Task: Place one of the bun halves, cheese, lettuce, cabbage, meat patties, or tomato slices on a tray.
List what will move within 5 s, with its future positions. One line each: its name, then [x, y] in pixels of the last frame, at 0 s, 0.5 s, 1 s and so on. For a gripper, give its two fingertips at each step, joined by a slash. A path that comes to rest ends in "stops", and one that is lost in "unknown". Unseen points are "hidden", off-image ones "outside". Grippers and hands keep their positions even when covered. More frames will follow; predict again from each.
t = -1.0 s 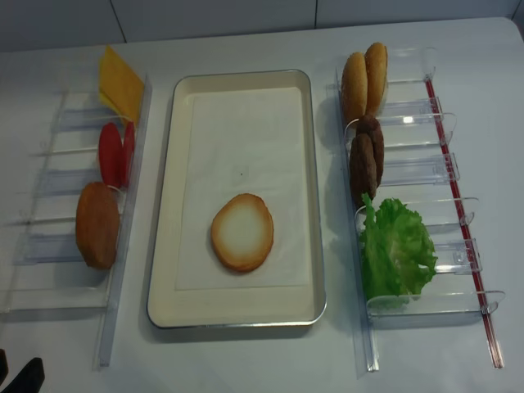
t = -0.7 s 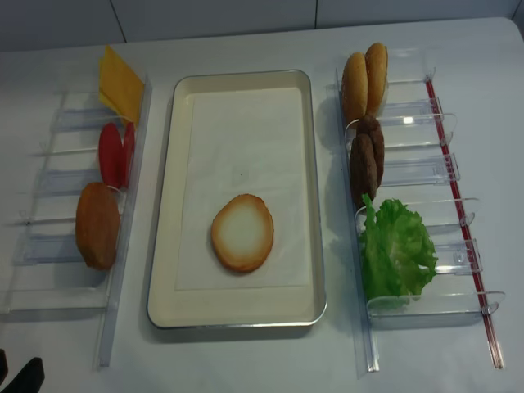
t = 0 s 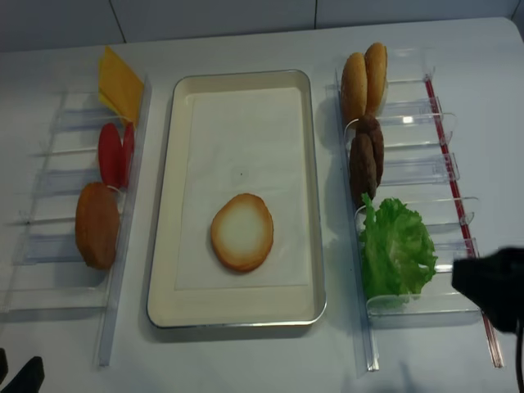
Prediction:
round green lettuce leaf: [380, 249] [380, 249] [380, 249] [362, 238] [344, 227] [276, 217] [216, 210] [228, 224] [238, 232] [240, 228] [244, 227]
right gripper: [499, 327]/[522, 336] [448, 228]/[496, 239] [375, 243]/[403, 243] [361, 231]/[381, 231] [348, 219]/[359, 218] [278, 210]/[285, 208] [212, 205]/[220, 203] [233, 219]/[241, 216] [247, 225]/[255, 222] [244, 219]/[258, 214] [247, 210]/[282, 200]

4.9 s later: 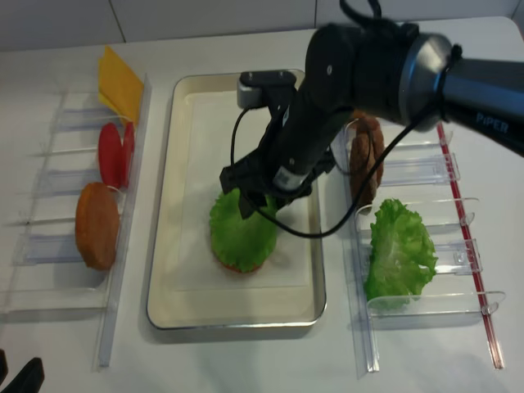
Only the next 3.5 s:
right gripper: [244, 218]/[278, 208] [264, 171]/[300, 158] [303, 113]/[340, 95] [427, 177]/[460, 177] outside outside outside outside

